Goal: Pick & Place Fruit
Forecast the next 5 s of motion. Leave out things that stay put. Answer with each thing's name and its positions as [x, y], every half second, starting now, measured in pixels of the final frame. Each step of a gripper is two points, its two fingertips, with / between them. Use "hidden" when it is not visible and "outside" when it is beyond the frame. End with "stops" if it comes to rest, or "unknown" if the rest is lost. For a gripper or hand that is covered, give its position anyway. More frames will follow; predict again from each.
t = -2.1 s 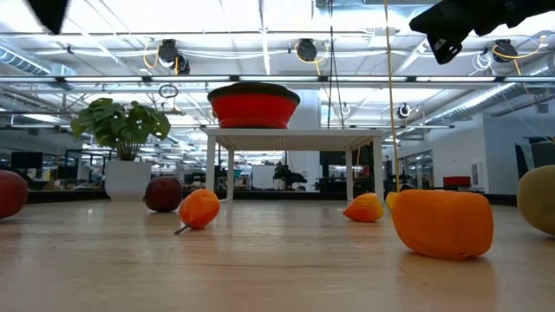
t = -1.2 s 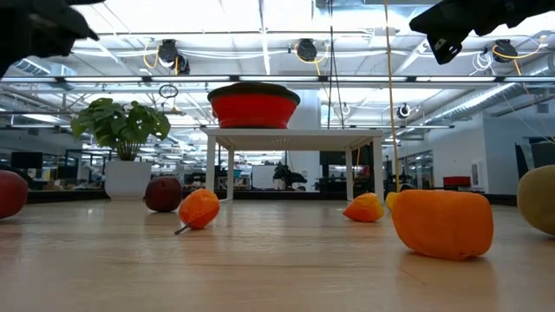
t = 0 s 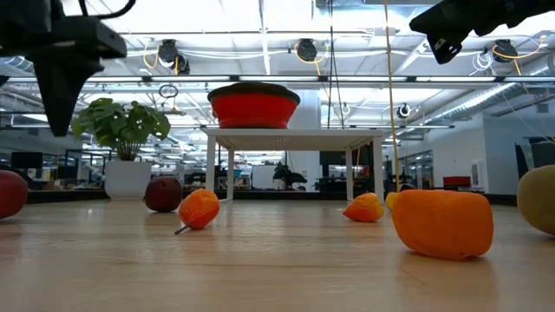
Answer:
red pomegranate: [3, 194] [2, 194] [1, 194] [1, 194] [3, 195] [75, 148] hidden hidden hidden hidden hidden
robot's left gripper: outside/[54, 139] outside/[38, 189] outside/[34, 199] outside/[30, 206] outside/[26, 205] [77, 165]/[106, 148] [196, 49]/[199, 8] outside outside outside outside

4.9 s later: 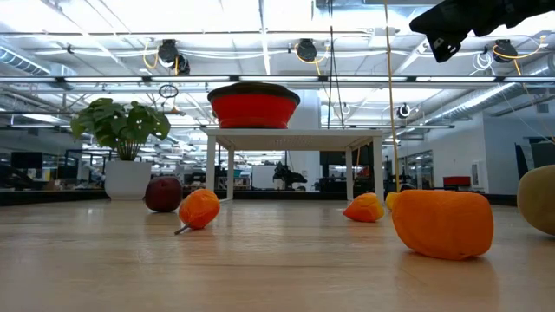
red pomegranate: hidden hidden hidden [267, 21] [247, 39] [233, 64] [237, 84] hidden hidden hidden hidden
robot's left gripper: outside outside outside [272, 31]/[279, 4] [246, 44]/[258, 32] [232, 67]/[242, 60] [239, 94]/[249, 88] [234, 99]/[244, 94] stops
robot's right gripper: [412, 26]/[412, 26] [412, 26]/[412, 26] [412, 26]/[412, 26] [412, 26]/[412, 26] [412, 26]/[411, 26] [412, 26]/[411, 26] [412, 26]/[411, 26] [412, 26]/[411, 27] [409, 28]/[409, 28] [431, 16]/[431, 16] [434, 14]/[434, 15]

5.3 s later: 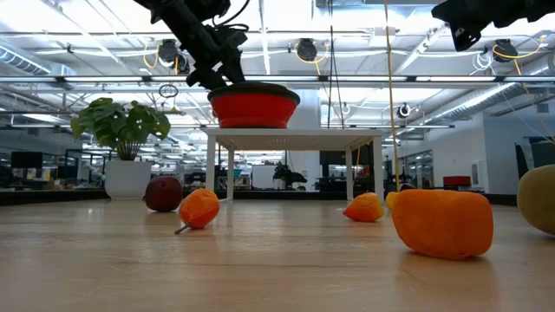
dark red plum: [163, 194] [163, 194] [163, 194] [163, 194] [163, 194] [163, 194] [163, 194] [163, 194] [163, 194] [175, 178] [206, 138]
robot's left gripper: [235, 99]/[247, 92] [244, 55]/[257, 44] [217, 50]/[231, 30] [183, 42]/[204, 19] [139, 97]/[168, 85] [147, 144]/[182, 131] [148, 164]/[188, 152] [149, 176]/[189, 165] [145, 210]/[187, 205] [156, 209]/[187, 204] [204, 156]/[225, 142]

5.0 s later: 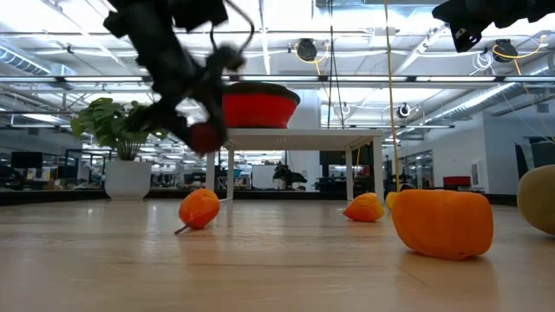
dark red plum: [206, 138] hidden hidden hidden hidden hidden hidden [245, 59] [241, 68] hidden hidden
robot's left gripper: [204, 156]/[225, 142] outside outside outside outside outside [260, 46]/[269, 40] [247, 60]/[255, 55] [245, 72]/[253, 67] [240, 84]/[246, 81] [240, 91]/[246, 88]

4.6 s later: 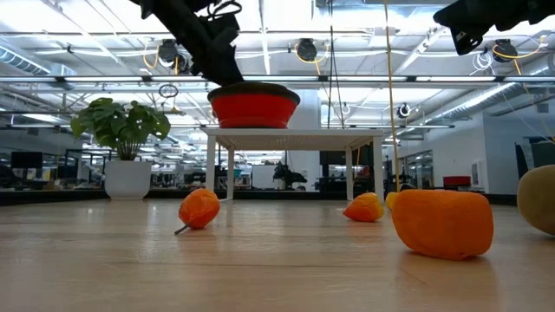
robot's left gripper: [239, 89]/[245, 86] [240, 91]/[246, 88] [241, 90]/[248, 87] [241, 83]/[250, 81] [240, 45]/[249, 38] [244, 13]/[247, 2] outside outside outside outside outside

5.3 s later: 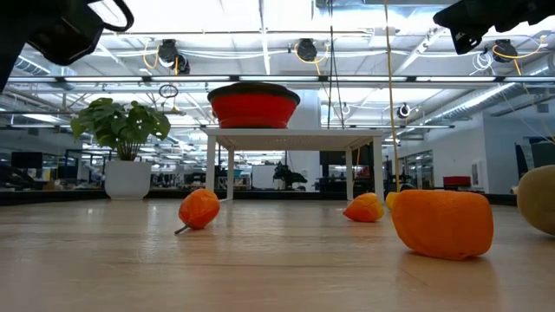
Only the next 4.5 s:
orange-red fruit: hidden hidden hidden hidden [0, 216] [0, 216] [0, 216] [1, 215] [17, 184] hidden
robot's left gripper: outside outside outside outside outside outside outside outside outside/[5, 198] [153, 31]/[157, 13]

